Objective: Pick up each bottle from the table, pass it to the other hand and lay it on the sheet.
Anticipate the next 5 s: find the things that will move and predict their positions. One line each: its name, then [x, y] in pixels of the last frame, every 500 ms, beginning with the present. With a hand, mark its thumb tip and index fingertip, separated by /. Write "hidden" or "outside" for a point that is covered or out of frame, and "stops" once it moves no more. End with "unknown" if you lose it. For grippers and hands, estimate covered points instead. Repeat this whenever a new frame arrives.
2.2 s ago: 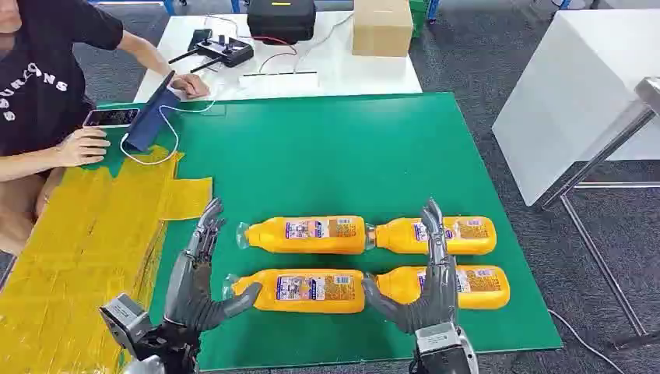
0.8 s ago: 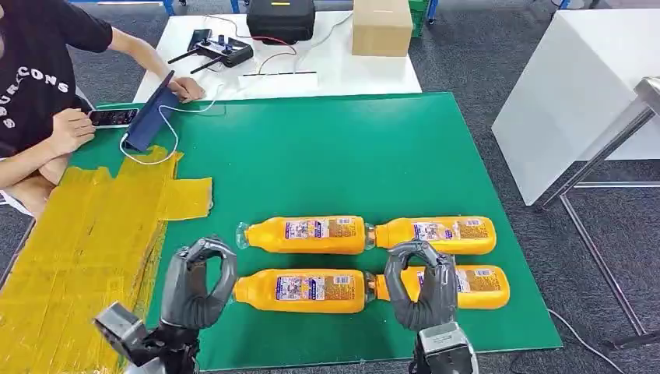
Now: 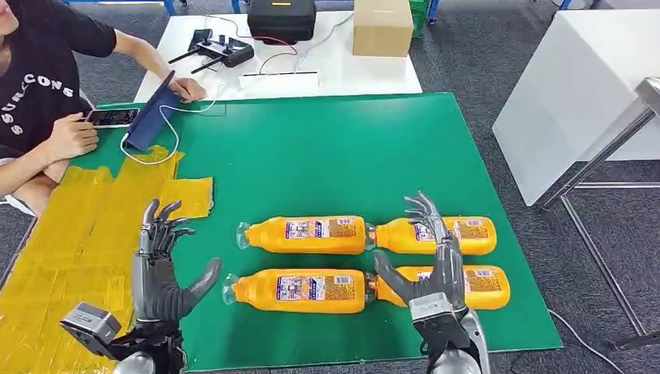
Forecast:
orange detergent bottle: [304, 235] [304, 235] [304, 235] [304, 235] [304, 235] [304, 235] [304, 233] [305, 232] [305, 208] [332, 177] [330, 172]
left robot hand: [218, 260]/[156, 201] [226, 260]/[168, 190] [234, 253]/[180, 182] [249, 241]/[201, 169] [258, 237]/[212, 162] [264, 236]/[220, 161] [270, 235]/[227, 160] [271, 233]/[229, 160] [269, 238]/[225, 166] [267, 243]/[224, 169] [268, 243]/[227, 170]
right robot hand: [376, 253]/[419, 193] [363, 252]/[401, 172] [345, 242]/[362, 162] [324, 233]/[322, 161] [319, 239]/[311, 187] [321, 244]/[313, 200] [322, 246]/[313, 207] [322, 246]/[314, 211] [325, 236]/[324, 194] [340, 219]/[360, 174] [333, 218]/[360, 172]
human hand on the left: [84, 115]/[93, 126] [81, 120]/[92, 130] [75, 114]/[86, 124] [73, 103]/[85, 113] [80, 103]/[89, 112] [86, 111]/[94, 119] [90, 120]/[98, 128] [93, 121]/[104, 125] [96, 120]/[110, 121] [104, 114]/[113, 124] [109, 116]/[115, 128]

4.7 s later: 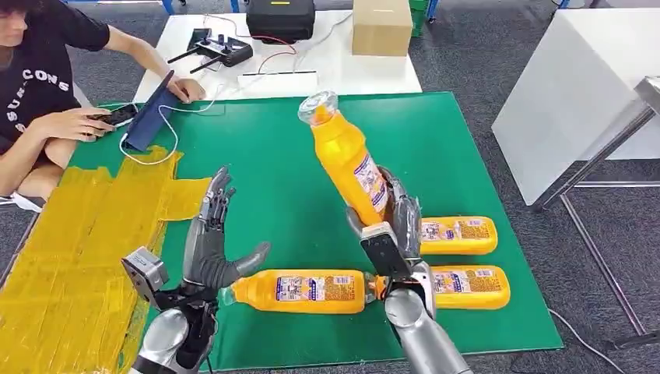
orange detergent bottle: [351, 166] [315, 176] [280, 186] [250, 201] [238, 206] [232, 210] [226, 214] [226, 209] [191, 157] [177, 161] [170, 183]
tablet in blue cover: [152, 114] [152, 114] [152, 114] [152, 114] [152, 114] [151, 114] [151, 114] [150, 114] [145, 115] [139, 118] [136, 120]
left robot hand: [267, 245]/[226, 168] [268, 243]/[227, 172] [269, 240]/[229, 175] [274, 242]/[254, 166] [273, 239]/[259, 162] [267, 237]/[254, 174] [260, 236]/[249, 191] [263, 228]/[248, 183] [229, 171]/[173, 134] [196, 175]/[185, 139] [184, 193]/[185, 158]
right robot hand: [350, 212]/[379, 168] [322, 222]/[347, 174] [294, 232]/[314, 180] [276, 248]/[284, 188] [266, 251]/[273, 191] [259, 255]/[270, 197] [252, 259]/[268, 205] [247, 269]/[270, 200] [250, 269]/[291, 170] [273, 265]/[329, 154] [280, 264]/[333, 154]
human hand on the left: [109, 112]/[113, 127] [108, 119]/[115, 129] [107, 126]/[117, 132] [106, 124]/[118, 122] [107, 123]/[124, 129] [106, 129]/[120, 137] [105, 136]/[114, 145] [108, 135]/[118, 146] [107, 133]/[116, 147] [95, 133]/[105, 149] [90, 133]/[101, 149]
human hand on the right: [172, 89]/[188, 100] [172, 89]/[188, 100] [172, 89]/[188, 100] [172, 89]/[188, 100] [172, 88]/[188, 99] [172, 87]/[187, 98] [171, 85]/[186, 95] [170, 83]/[183, 94] [166, 83]/[178, 95] [164, 83]/[172, 99] [163, 85]/[171, 101]

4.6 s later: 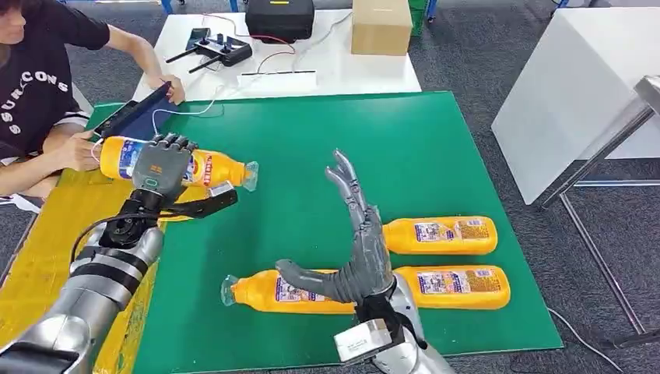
orange detergent bottle: [175, 165] [169, 188] [163, 210] [168, 214] [174, 211] [175, 211] [173, 213] [172, 215] [174, 214] [173, 202] [161, 144]
orange detergent bottle: [298, 291] [298, 291] [298, 291] [298, 291] [298, 291] [298, 291] [297, 290] [297, 289] [297, 286] [295, 281] [289, 272]
left robot hand: [190, 180]/[193, 144] [182, 196]/[183, 162] [175, 212]/[172, 180] [173, 214]/[171, 183] [181, 211]/[175, 179] [195, 211]/[178, 169] [210, 213]/[180, 155] [225, 215]/[184, 144] [239, 219]/[195, 142] [252, 225]/[215, 142] [266, 226]/[228, 138]
right robot hand: [278, 264]/[337, 152] [280, 264]/[333, 155] [282, 264]/[328, 158] [287, 270]/[315, 170] [295, 283]/[312, 191] [310, 295]/[318, 210] [327, 304]/[328, 226] [342, 311]/[335, 239] [342, 308]/[333, 241] [332, 300]/[322, 242] [325, 290]/[308, 249]
human hand on the left: [93, 133]/[102, 150] [90, 132]/[101, 149] [86, 131]/[100, 148] [86, 131]/[100, 148] [85, 132]/[99, 148] [84, 133]/[98, 149] [83, 134]/[97, 150] [82, 135]/[96, 151] [94, 145]/[103, 164] [137, 178]/[135, 209] [122, 150]/[156, 167]

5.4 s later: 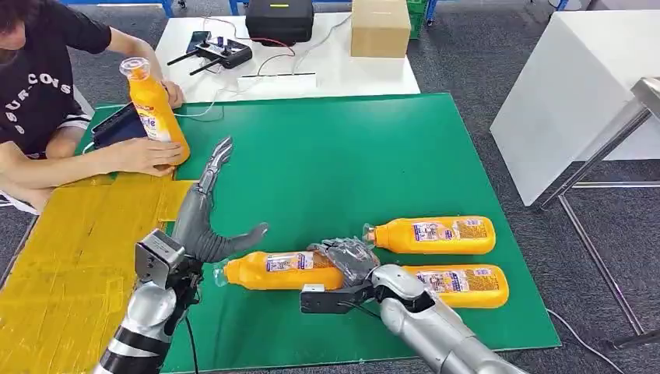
orange detergent bottle: [290, 271] [300, 223] [313, 209] [326, 194] [255, 225] [229, 232] [225, 235] [224, 236] [182, 186] [157, 161] [156, 175]
left robot hand: [267, 226]/[230, 138] [262, 248]/[220, 161] [252, 246]/[226, 168] [241, 245]/[232, 175] [242, 248]/[241, 173] [238, 249]/[237, 172] [236, 248]/[241, 191] [234, 247]/[231, 198] [206, 199]/[181, 152] [189, 176]/[158, 132] [187, 190]/[177, 154]
right robot hand: [325, 289]/[308, 248] [324, 269]/[341, 216] [330, 259]/[357, 207] [337, 249]/[372, 198] [290, 273]/[307, 214] [272, 276]/[277, 217] [267, 275]/[272, 217] [265, 276]/[269, 219] [295, 267]/[340, 191] [316, 259]/[386, 172] [322, 254]/[394, 166]
human hand on the left: [157, 142]/[181, 148] [152, 151]/[180, 167] [118, 131]/[136, 143] [85, 112]/[91, 118] [82, 113]/[89, 119] [85, 99]/[92, 107] [86, 114]/[97, 118] [88, 115]/[102, 123] stops

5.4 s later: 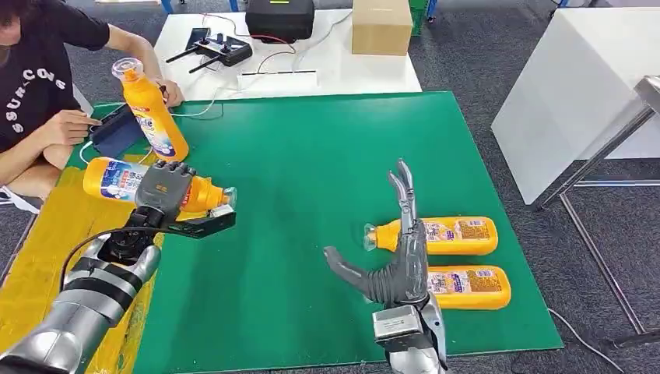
orange detergent bottle: [156, 186] [163, 195] [167, 198] [166, 213] [164, 241] [161, 268] [169, 227] [145, 177] [117, 90] [123, 26] [218, 74]
orange detergent bottle: [434, 236] [434, 236] [434, 236] [434, 236] [434, 236] [434, 236] [434, 236] [434, 236] [433, 233] [432, 231] [425, 226]
left robot hand: [186, 200]/[193, 170] [187, 203]/[192, 173] [189, 203]/[191, 175] [189, 202]/[175, 167] [187, 202]/[150, 153] [186, 202]/[126, 138] [187, 206]/[124, 139] [192, 206]/[129, 141] [200, 203]/[138, 137] [207, 200]/[147, 133] [209, 198]/[153, 131]
right robot hand: [327, 250]/[400, 161] [327, 248]/[400, 160] [328, 246]/[401, 158] [347, 252]/[406, 167] [377, 262]/[415, 182] [408, 273]/[423, 196] [458, 276]/[470, 203] [475, 268]/[484, 204] [461, 257]/[465, 203] [445, 248]/[443, 203] [439, 244]/[435, 204]
human hand on the left: [88, 115]/[101, 123] [86, 117]/[98, 127] [86, 118]/[95, 129] [88, 133]/[94, 149] [91, 159]/[93, 181] [95, 185]/[91, 214] [112, 185]/[107, 218] [124, 148]/[115, 186] [123, 82]/[125, 107] [143, 40]/[156, 52] [193, 89]/[203, 102]

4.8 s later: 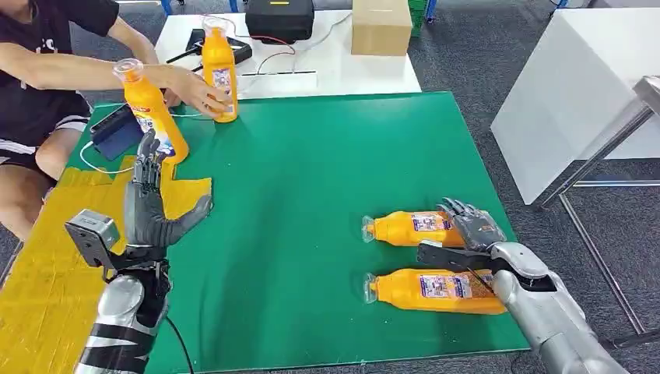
orange detergent bottle: [430, 229] [414, 220] [400, 198] [378, 161] [317, 175] [268, 194] [260, 195] [252, 194] [245, 187] [199, 166] [167, 181]
left robot hand: [208, 197]/[152, 130] [212, 199]/[156, 133] [224, 205]/[175, 138] [259, 220]/[230, 144] [285, 226]/[274, 143] [289, 223]/[281, 138] [284, 223]/[280, 143] [279, 219]/[275, 150] [273, 202]/[259, 157] [234, 177]/[222, 152] [197, 194]/[200, 160]
right robot hand: [443, 246]/[438, 206] [430, 240]/[427, 200] [414, 225]/[420, 183] [379, 200]/[407, 152] [322, 218]/[347, 168] [285, 238]/[297, 181] [278, 240]/[288, 183] [271, 242]/[282, 183] [267, 248]/[288, 174] [285, 247]/[328, 161] [320, 237]/[383, 143]
human hand on the left: [221, 91]/[231, 104] [139, 85]/[148, 97] [80, 90]/[87, 105] [84, 116]/[88, 139] [94, 116]/[96, 130] [98, 114]/[98, 128] [101, 107]/[93, 125] [95, 98]/[87, 116] [66, 81]/[75, 92] [60, 60]/[64, 79] [60, 63]/[63, 79]
human hand on the right: [159, 89]/[169, 104] [159, 88]/[169, 104] [159, 88]/[169, 104] [159, 86]/[169, 103] [133, 79]/[137, 96] [62, 71]/[50, 87] [71, 62]/[55, 70] [79, 54]/[59, 56] [80, 49]/[54, 51] [76, 46]/[49, 54] [73, 46]/[48, 56]

